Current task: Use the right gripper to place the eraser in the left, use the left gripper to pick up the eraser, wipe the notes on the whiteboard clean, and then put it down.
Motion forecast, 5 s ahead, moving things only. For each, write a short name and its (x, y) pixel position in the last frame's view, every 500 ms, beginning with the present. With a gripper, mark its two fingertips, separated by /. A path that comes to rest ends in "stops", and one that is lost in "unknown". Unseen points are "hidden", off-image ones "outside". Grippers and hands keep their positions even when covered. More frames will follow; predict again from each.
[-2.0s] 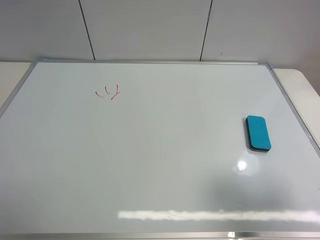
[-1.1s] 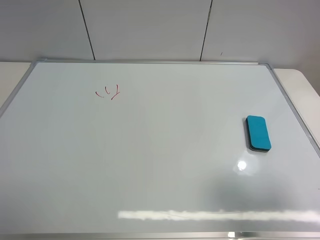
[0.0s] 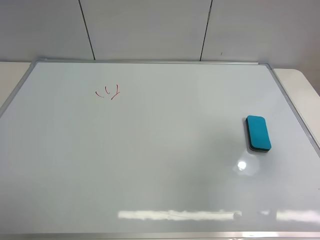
teal whiteboard eraser: (258, 134) (258, 134) (258, 134) (258, 134) (258, 134) (258, 134) (253, 132) (223, 128) (163, 130) (106, 135) (88, 139)
right gripper: outside outside outside outside (307, 119)/(311, 119) (276, 123)/(280, 124) (256, 127)/(259, 127) (223, 125)/(226, 126) (163, 125)/(166, 125) (105, 130)/(108, 129) (83, 134)/(91, 133)

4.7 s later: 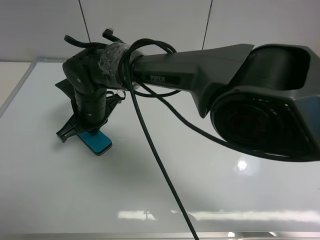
teal whiteboard eraser: (93, 139) (85, 139) (77, 139) (70, 139) stops
right gripper: (91, 134)/(95, 133) (78, 134)/(88, 133) (65, 134)/(81, 134) (59, 129)/(81, 128) (87, 102)/(107, 101) (114, 75)/(133, 73) (161, 57)/(181, 56) (220, 45)/(241, 44) outside outside outside

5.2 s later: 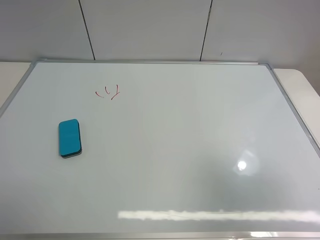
left gripper: outside outside outside outside outside outside outside outside outside (4, 125)/(23, 114) (16, 133)/(50, 123)

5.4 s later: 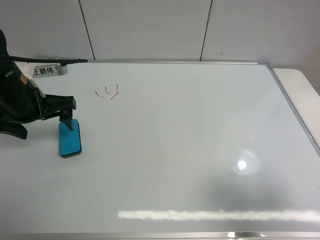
teal whiteboard eraser: (70, 139) (70, 139) (70, 139) (70, 138) (69, 137) (68, 137) (64, 117) (58, 84) (59, 83) (73, 85) (86, 89)
left gripper: (26, 139)/(73, 130) (43, 139)/(86, 132) (51, 140)/(93, 134) (53, 144)/(92, 139) (54, 142)/(87, 138) (55, 140)/(81, 136) (52, 119)/(75, 116) (46, 85)/(70, 84) (48, 84)/(70, 82) (64, 87)/(83, 86) (78, 90)/(96, 90)

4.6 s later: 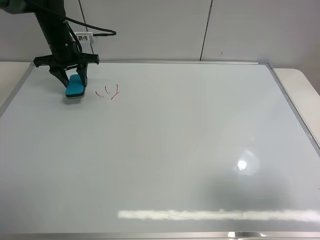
teal whiteboard eraser: (76, 86) (88, 90) (101, 94) (119, 99) (128, 101) (110, 88) (128, 95) (146, 103) (159, 109) (152, 94) (115, 87)
left gripper: (67, 88)/(86, 86) (80, 90)/(98, 91) (93, 93)/(111, 95) (112, 98)/(128, 101) (121, 100)/(137, 103) (102, 88)/(118, 90) (120, 94)/(136, 98) (138, 101)/(153, 106) (152, 106)/(167, 112) (144, 93)/(160, 98) (106, 86)/(125, 89)

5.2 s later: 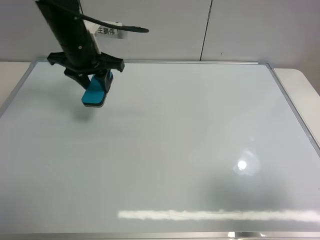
teal whiteboard eraser: (98, 89) (84, 105) (71, 121) (64, 130) (65, 132) stops
left gripper: (87, 89)/(107, 91) (74, 105)/(94, 107) (60, 121)/(80, 122) (51, 130)/(75, 130) (47, 128)/(79, 129) (41, 125)/(82, 126) (4, 76)/(54, 75) outside outside outside outside

